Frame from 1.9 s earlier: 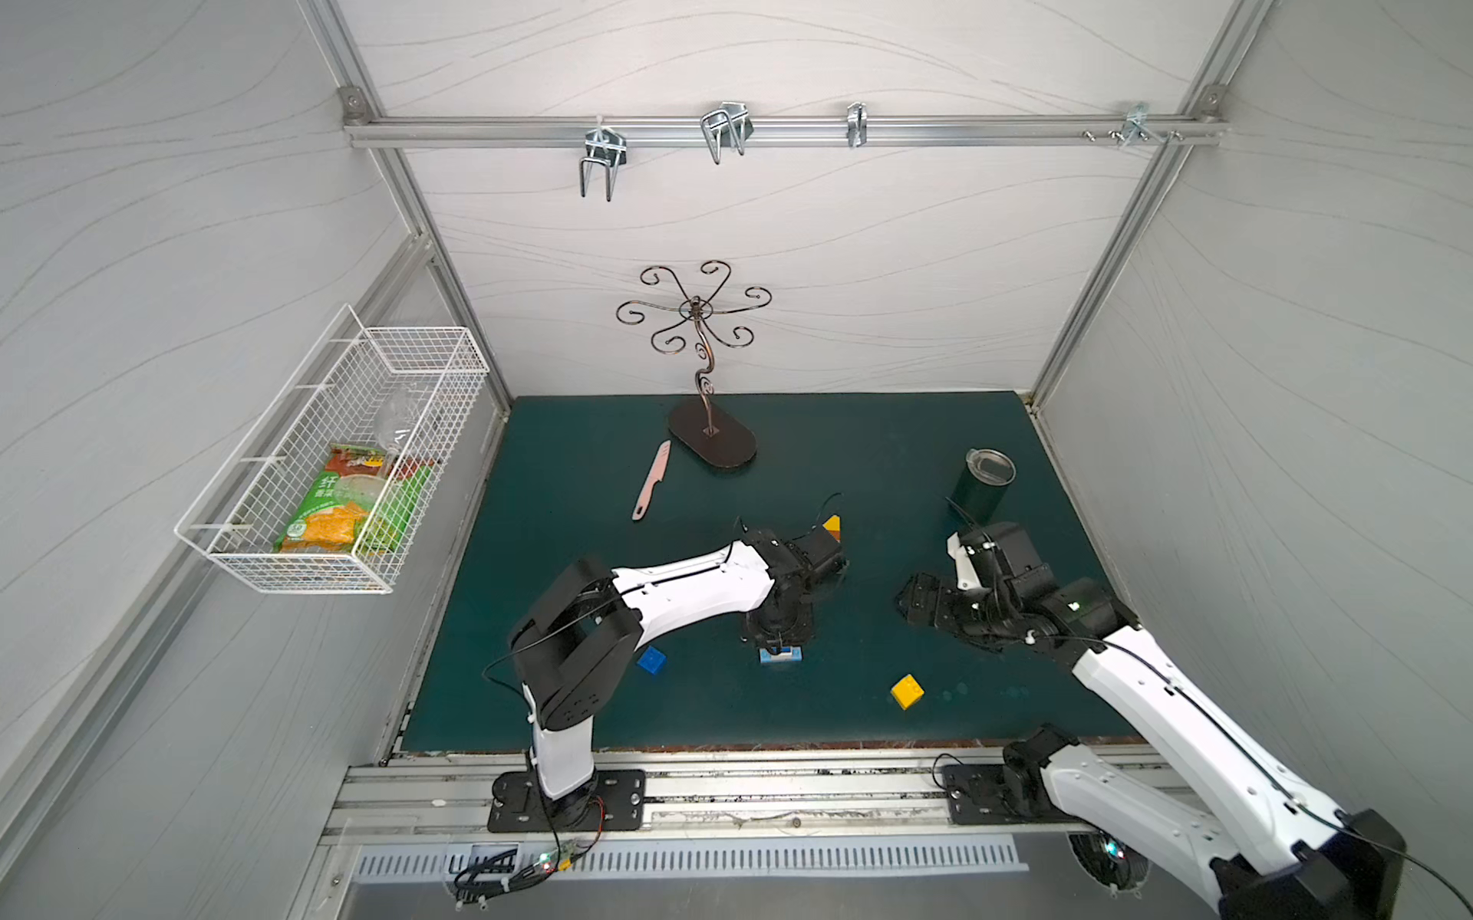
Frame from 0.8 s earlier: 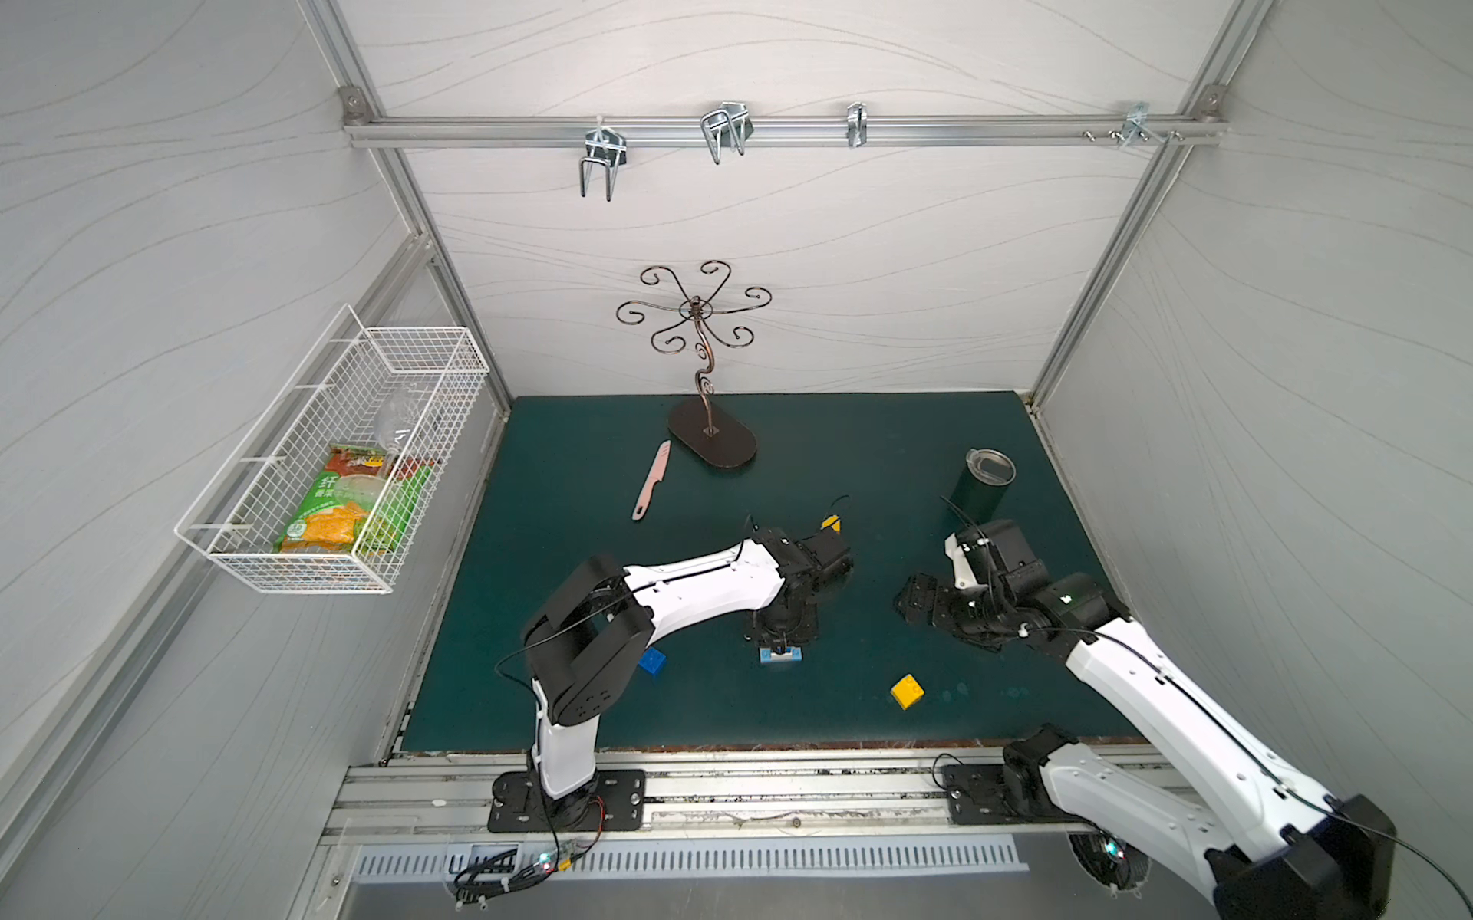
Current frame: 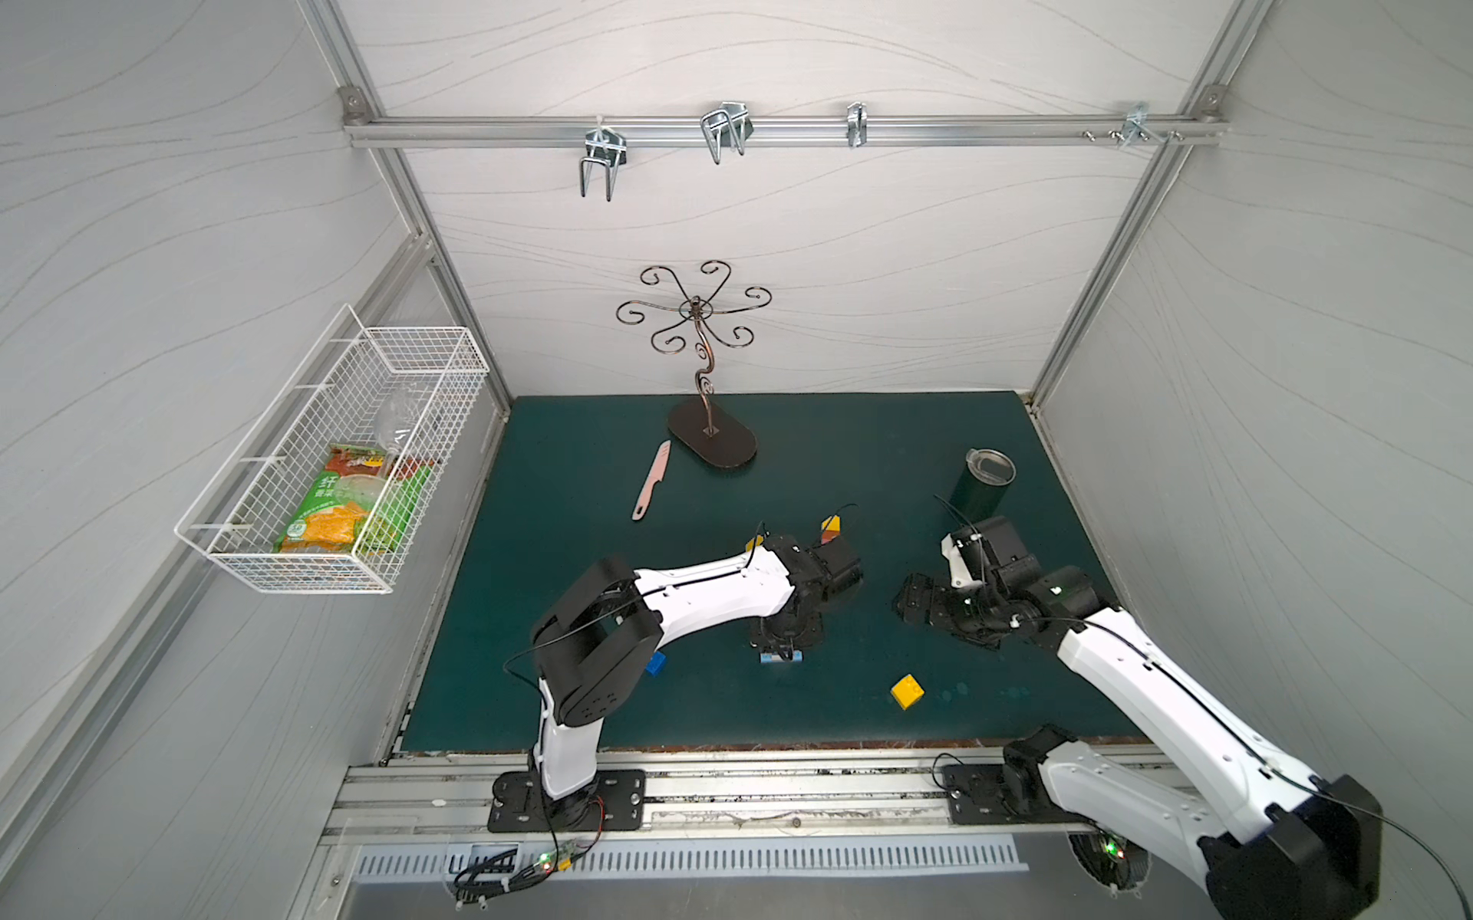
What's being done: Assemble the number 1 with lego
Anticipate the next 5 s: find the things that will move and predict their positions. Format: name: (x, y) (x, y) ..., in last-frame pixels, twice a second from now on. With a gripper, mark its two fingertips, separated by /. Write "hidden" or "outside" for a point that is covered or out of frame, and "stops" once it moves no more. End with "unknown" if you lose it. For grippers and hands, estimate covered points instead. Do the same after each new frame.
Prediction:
left gripper: (782, 658)/(785, 639) (782, 658)/(785, 639) (781, 651)/(783, 630) (700, 655)/(719, 643) (640, 670)/(670, 655) (635, 673)/(665, 655) (637, 664)/(667, 652) (631, 658)/(665, 642) (636, 664)/(663, 648) stops

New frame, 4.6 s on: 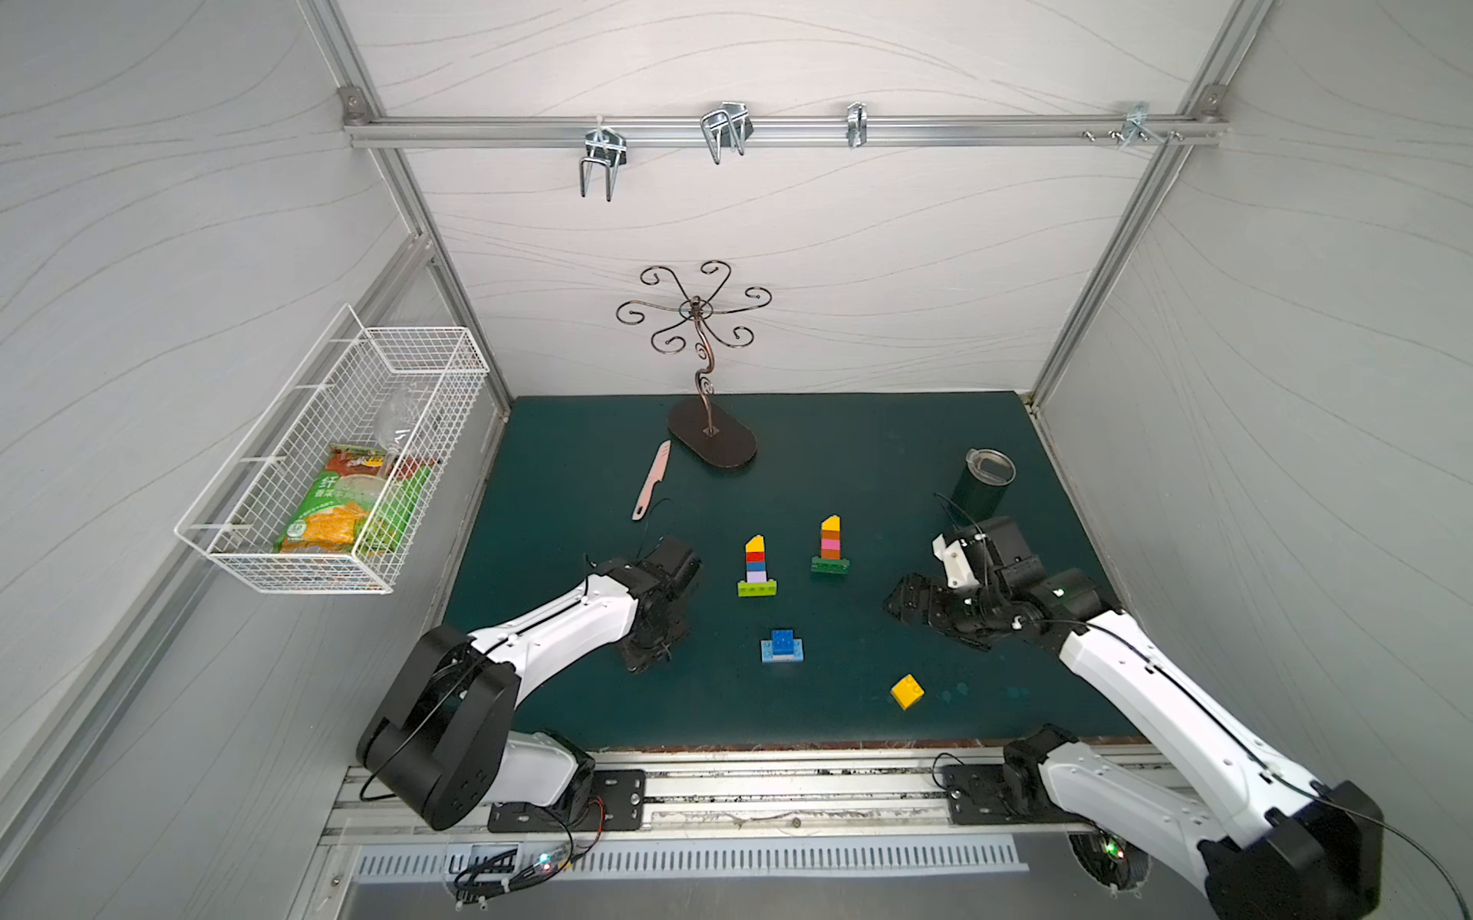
left gripper: (640, 669)/(660, 653) (641, 668)/(660, 652) (642, 667)/(659, 651) (689, 658)/(701, 641) (752, 645)/(760, 627) (772, 647)/(777, 628) (775, 649)/(780, 630) stops

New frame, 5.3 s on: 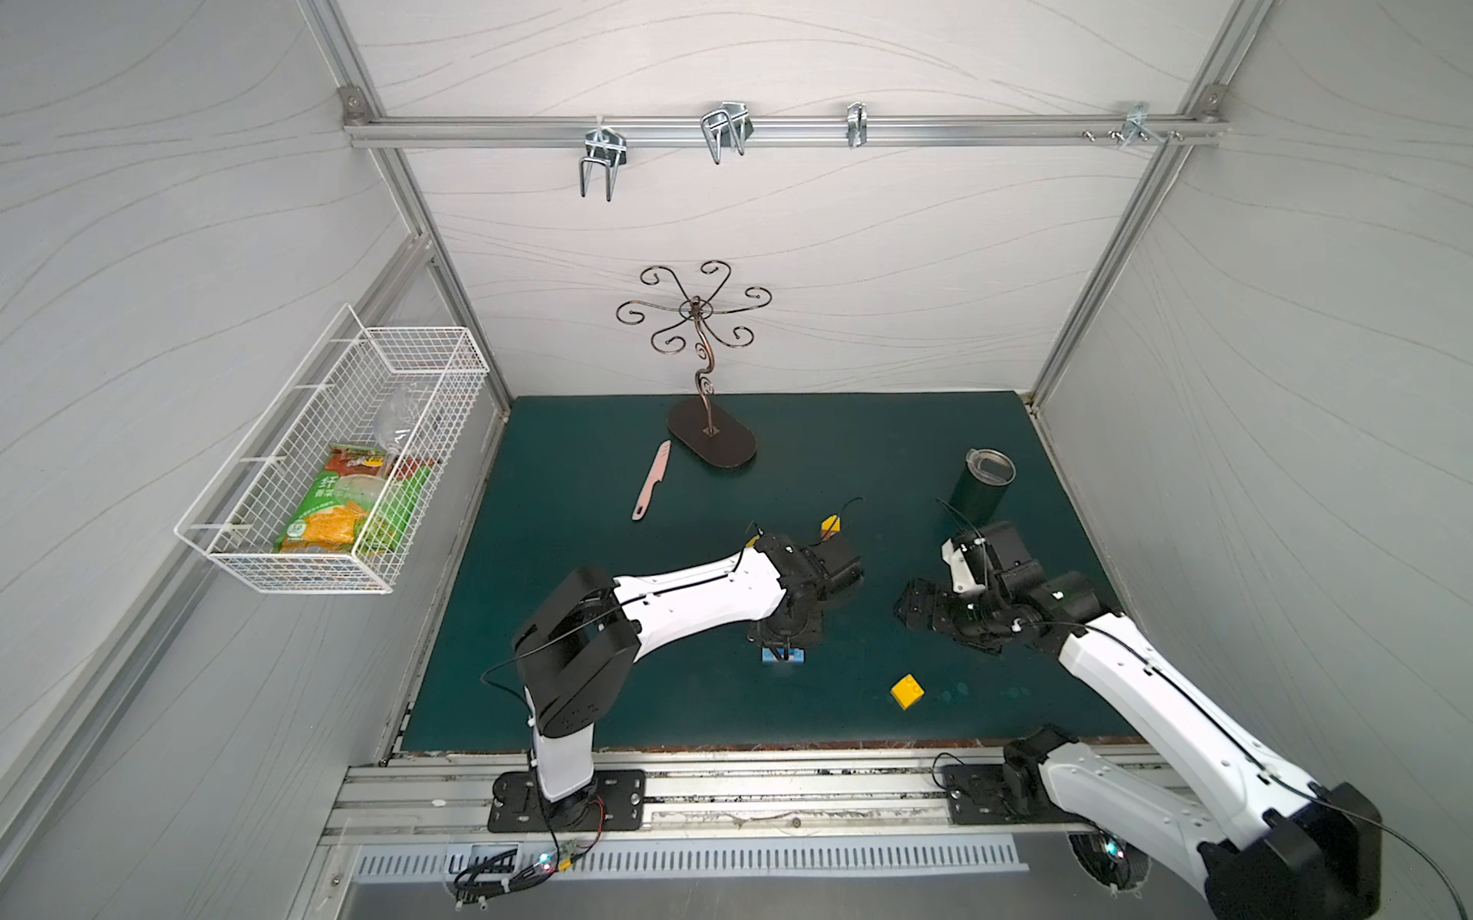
left gripper: (782, 658)/(785, 639) (782, 660)/(785, 642) (786, 652)/(789, 633) (789, 643)/(793, 625) (815, 632)/(820, 614) (831, 638)/(843, 621) (828, 638)/(856, 625) (747, 606)/(809, 583) (667, 626)/(665, 582) (629, 656)/(633, 603) (612, 662)/(617, 605)
right gripper: (895, 614)/(907, 589) (891, 612)/(902, 586) (890, 606)/(901, 579) (889, 599)/(900, 572) (907, 596)/(918, 570) (917, 598)/(928, 572) (922, 604)/(934, 578) (884, 620)/(894, 589) (833, 630)/(870, 626) stops

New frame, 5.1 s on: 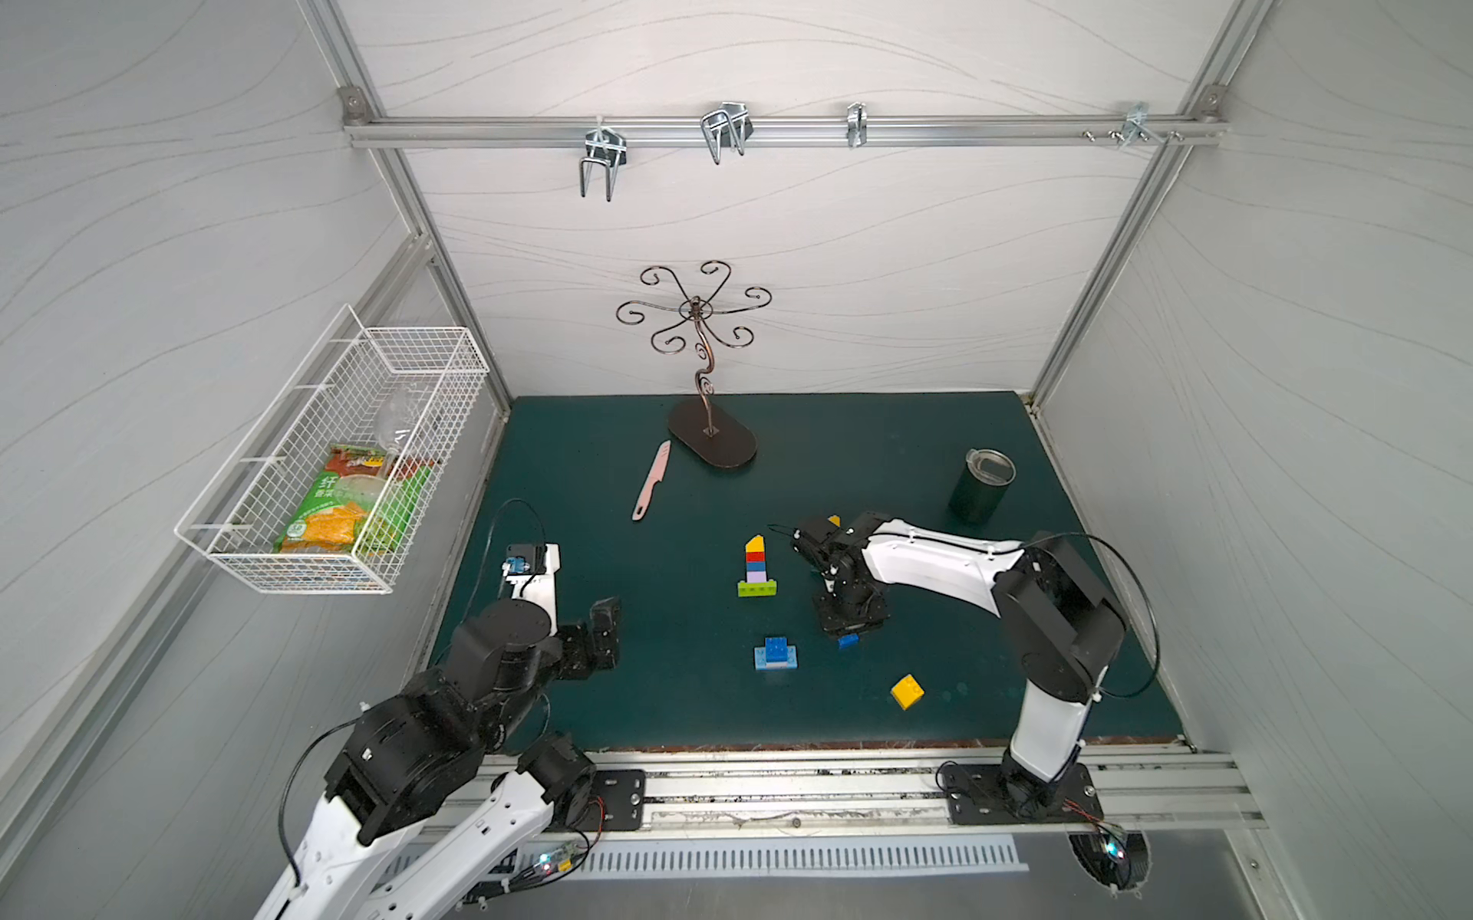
blue lego brick: (847, 635) (847, 637) (833, 623) (789, 639) (778, 644) stops
right gripper: (831, 632)/(863, 632) (835, 635)/(861, 635) (822, 621)/(847, 621) (776, 636)/(803, 636) (765, 641)/(792, 641) (762, 640)/(790, 640) (762, 640)/(789, 640) (762, 641)/(789, 641) (764, 635)/(801, 631) (856, 660)/(910, 668) (885, 680)/(929, 686)

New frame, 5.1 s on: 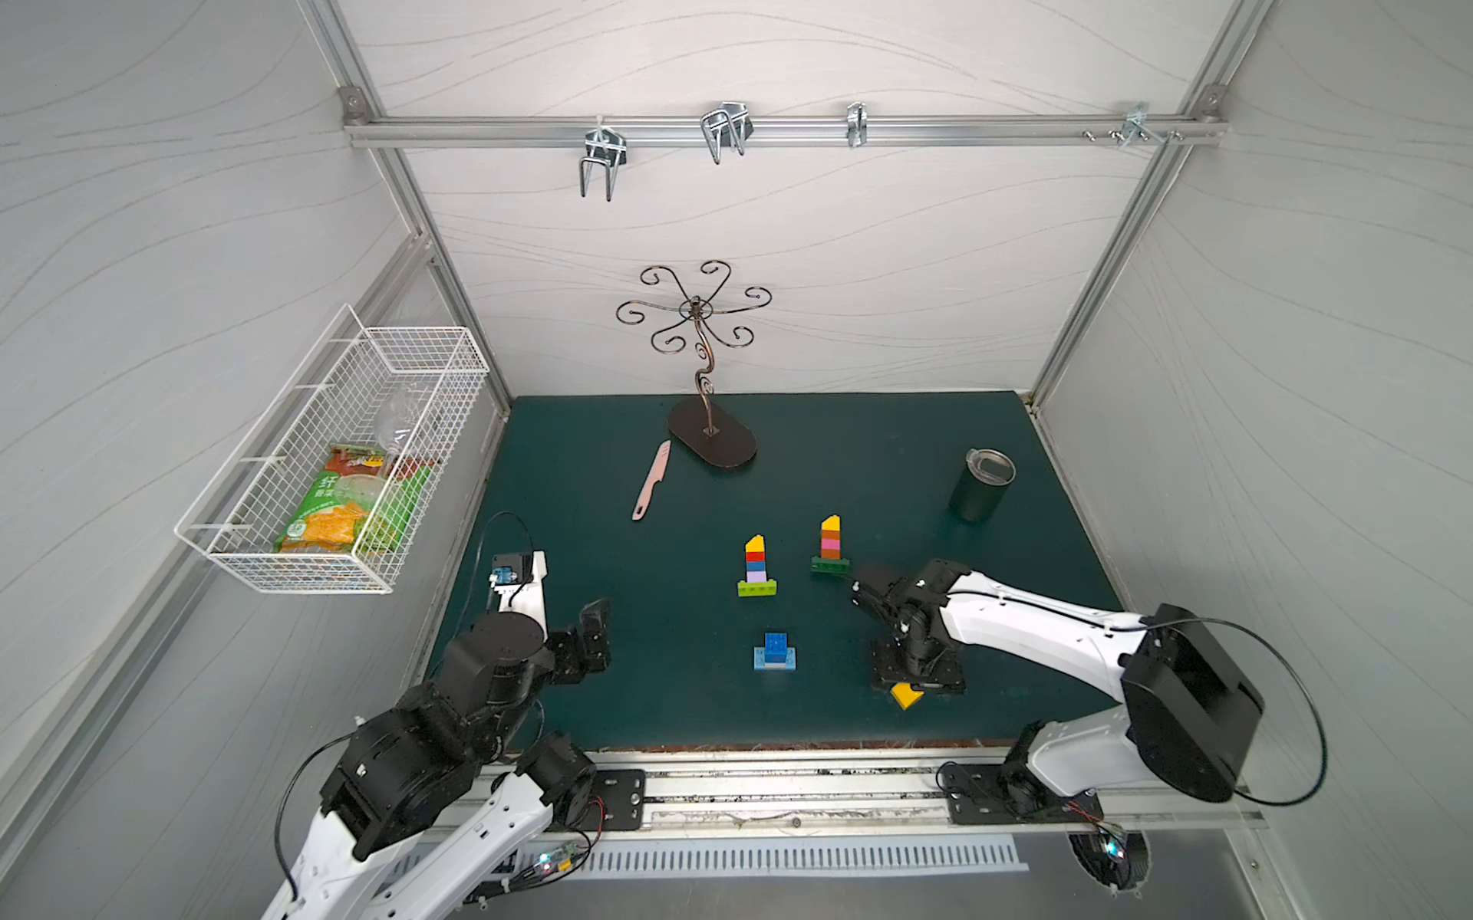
yellow lego brick: (907, 692) (905, 697) (889, 685) (850, 651) (835, 642) (835, 642) hidden hidden hidden hidden hidden
right gripper: (886, 683)/(928, 688) (889, 688)/(923, 689) (876, 676)/(903, 677) (838, 642)/(866, 644) (820, 633)/(853, 636) (817, 637)/(857, 640) (824, 644)/(855, 646) (828, 643)/(856, 645) (792, 636)/(819, 638) (770, 642)/(797, 644) (766, 645)/(793, 647)

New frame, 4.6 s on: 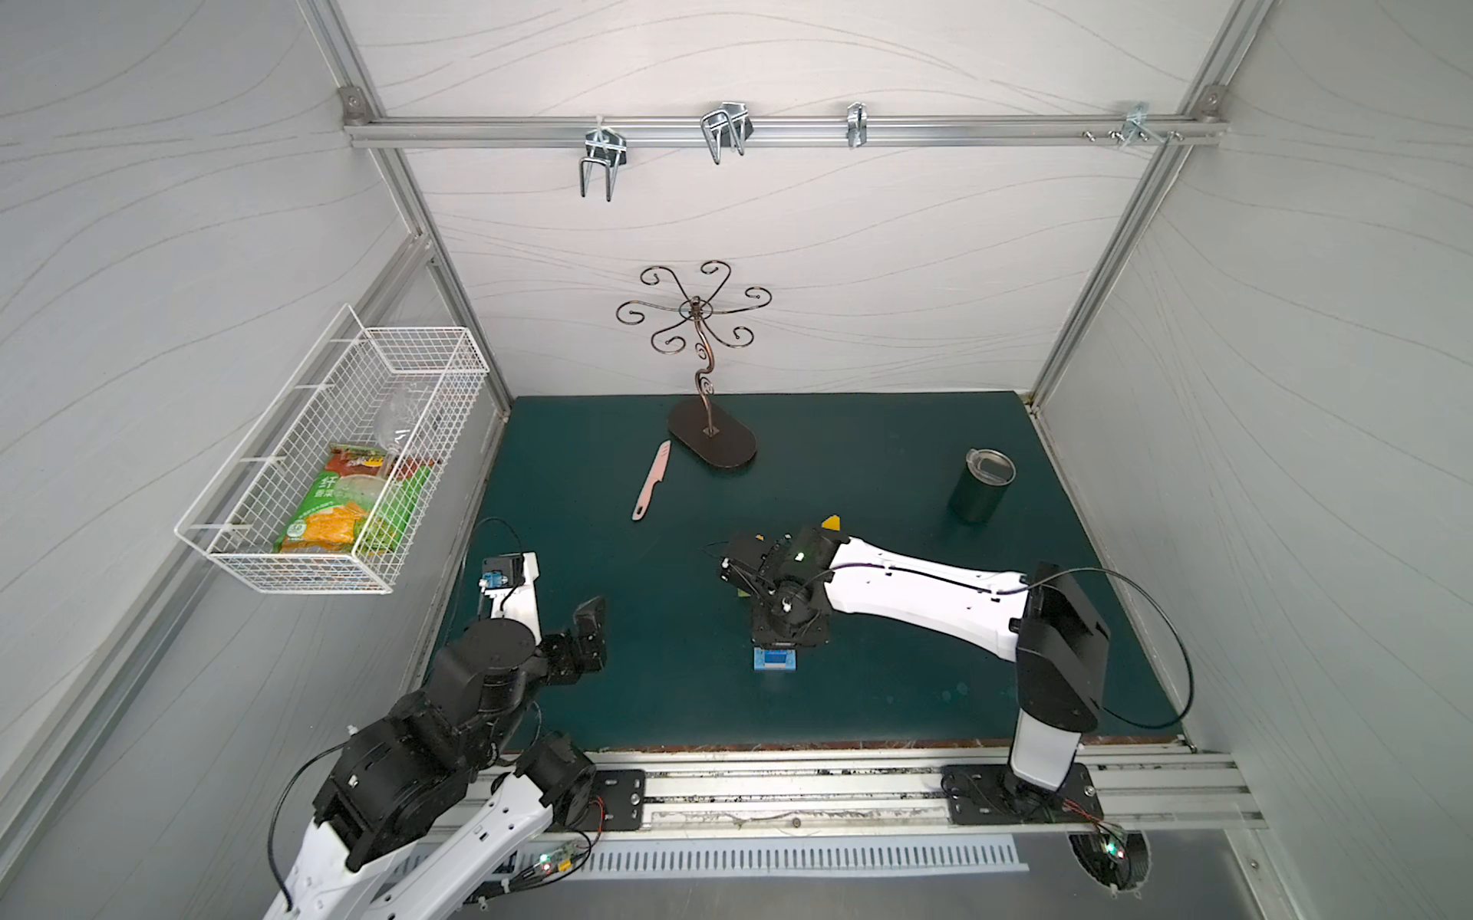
yellow lego brick: hidden hidden hidden hidden hidden (778, 644) (781, 641) (787, 636) (820, 640) (850, 652) (852, 653)
right gripper: (766, 644)/(794, 646) (766, 646)/(793, 647) (765, 647)/(793, 648) (764, 649)/(792, 649) (764, 647)/(792, 648) (765, 640)/(792, 643) (767, 634)/(795, 637) (774, 631)/(801, 634) (809, 636)/(836, 638) (838, 650)/(866, 650) (838, 652)/(869, 652)

